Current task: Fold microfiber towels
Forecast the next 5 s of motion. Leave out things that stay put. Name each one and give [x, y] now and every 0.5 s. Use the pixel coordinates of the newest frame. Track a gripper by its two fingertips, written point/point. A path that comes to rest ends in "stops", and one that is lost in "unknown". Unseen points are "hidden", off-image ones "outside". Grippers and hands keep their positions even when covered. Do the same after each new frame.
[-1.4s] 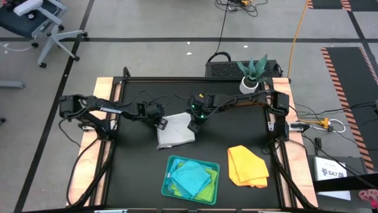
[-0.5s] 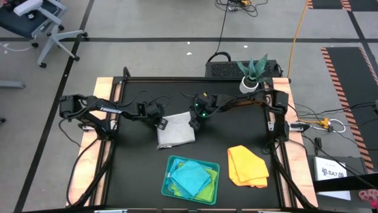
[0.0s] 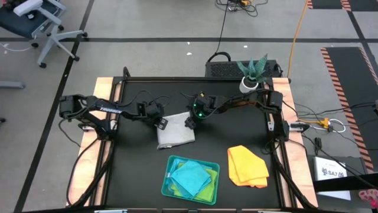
white microfiber towel: [175, 130] [180, 125] [184, 120] [187, 120] [189, 136] [185, 161] [185, 177] [190, 183] [191, 183] [192, 181] [193, 179]
robot's left gripper: [157, 121]/[161, 123] [163, 119]/[164, 120] [170, 113]/[170, 113] [180, 103]/[180, 103] [182, 122]/[182, 122] [176, 151]/[176, 151] [181, 170]/[181, 170] [183, 171]/[183, 172] [179, 170]/[179, 170] [179, 165]/[179, 166] [176, 159]/[177, 162]
robot's right gripper: [185, 126]/[188, 123] [187, 125]/[187, 125] [187, 118]/[187, 118] [197, 117]/[197, 117] [203, 138]/[203, 138] [196, 163]/[196, 163] [199, 179]/[199, 179] [204, 187]/[204, 187] [208, 186]/[208, 186] [206, 182]/[207, 182] [208, 179]/[210, 178]

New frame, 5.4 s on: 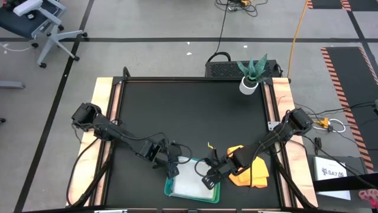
robot's left gripper: [177, 157]/[179, 162] [178, 154]/[180, 160] [182, 158]/[183, 164] [179, 161]/[181, 167] [175, 157]/[176, 163] [174, 154]/[176, 160] [171, 154]/[173, 160] [172, 137]/[174, 143] [171, 145]/[172, 151] [167, 156]/[168, 162] [173, 144]/[176, 150]
robot's right gripper: [208, 178]/[209, 176] [214, 167]/[216, 166] [208, 171]/[210, 169] [210, 170]/[211, 169] [207, 166]/[208, 165] [207, 160]/[208, 159] [209, 165]/[210, 163] [209, 154]/[209, 153] [215, 159]/[216, 159] [215, 155]/[216, 154] [227, 171]/[228, 170]

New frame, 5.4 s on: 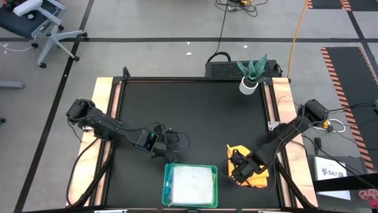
robot's left gripper: [175, 139]/[177, 145] [175, 136]/[178, 142] [175, 134]/[178, 139] stops
robot's right gripper: [240, 177]/[240, 177] [247, 185]/[248, 184] [240, 179]/[242, 176] [237, 177]/[237, 176] [211, 165]/[211, 164] [229, 162]/[229, 161] [239, 159]/[239, 158] [236, 168]/[236, 165] [238, 171]/[239, 165] [237, 168]/[238, 165] [233, 164]/[234, 164]

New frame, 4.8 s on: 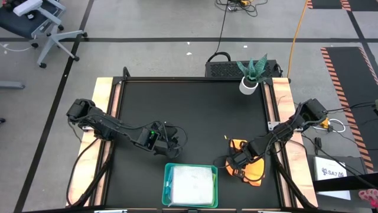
orange microfiber towel: [245, 163] [234, 164] [232, 160] [224, 151] [222, 146] [221, 146] [217, 145] [211, 142] [202, 137] [196, 124] [196, 121]
robot's left gripper: [174, 132]/[178, 137] [174, 132]/[178, 137] [176, 133]/[180, 137] [194, 133]/[198, 137] [204, 137]/[208, 140] [207, 132]/[210, 135] [208, 132]/[211, 135] [208, 134]/[208, 134] [186, 126]/[186, 126] [172, 113]/[172, 113] [165, 113]/[165, 113]
robot's right gripper: [236, 163]/[236, 163] [228, 161]/[228, 161] [228, 144]/[228, 144] [223, 138]/[223, 138] [221, 136]/[221, 136] [219, 136]/[219, 136] [217, 134]/[217, 134] [217, 135]/[217, 135] [217, 135]/[217, 135] [220, 116]/[220, 116] [225, 119]/[225, 119]

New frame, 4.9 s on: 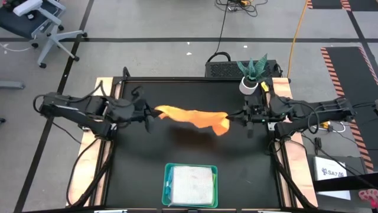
orange microfiber towel: [196, 118] [196, 131] [196, 139] [193, 125] [190, 114] [189, 112] [182, 108] [181, 108] [181, 110] [183, 116] [183, 119]
robot's left gripper: [165, 111]/[165, 111] [168, 125]/[168, 125] [163, 127]/[163, 127] [163, 107]/[163, 107] [161, 95]/[161, 95] [161, 91]/[162, 92] [161, 82]/[161, 83] [163, 88]/[164, 89] [163, 89]/[163, 90] [163, 96]/[163, 97] [165, 99]/[166, 99]
robot's right gripper: [227, 116]/[227, 116] [221, 132]/[221, 132] [224, 126]/[224, 126] [224, 109]/[224, 109] [220, 100]/[220, 100] [218, 97]/[218, 97] [219, 94]/[222, 91] [209, 111]/[211, 108] [204, 121]/[205, 118] [205, 129]/[206, 126] [210, 140]/[211, 137]

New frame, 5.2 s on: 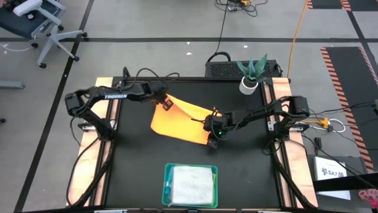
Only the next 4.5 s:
orange microfiber towel: [183, 120] [182, 117] [185, 115] [185, 116] [185, 117] [185, 119] [185, 121] [185, 133] [186, 139] [187, 139]
robot's left gripper: [165, 95]/[166, 95] [161, 81]/[165, 85] [159, 76]/[164, 81] [162, 83]/[167, 88] [158, 93]/[163, 100] [162, 113]/[166, 119] [159, 124]/[162, 128] [154, 140]/[156, 143] [158, 156]/[160, 159] [157, 155]/[160, 158]
robot's right gripper: [210, 140]/[211, 137] [210, 140]/[211, 137] [210, 140]/[211, 137] [210, 140]/[211, 137] [210, 139]/[211, 137] [210, 139]/[211, 136] [210, 139]/[211, 136] [213, 146]/[214, 144] [215, 149]/[215, 147] [211, 139]/[211, 138]

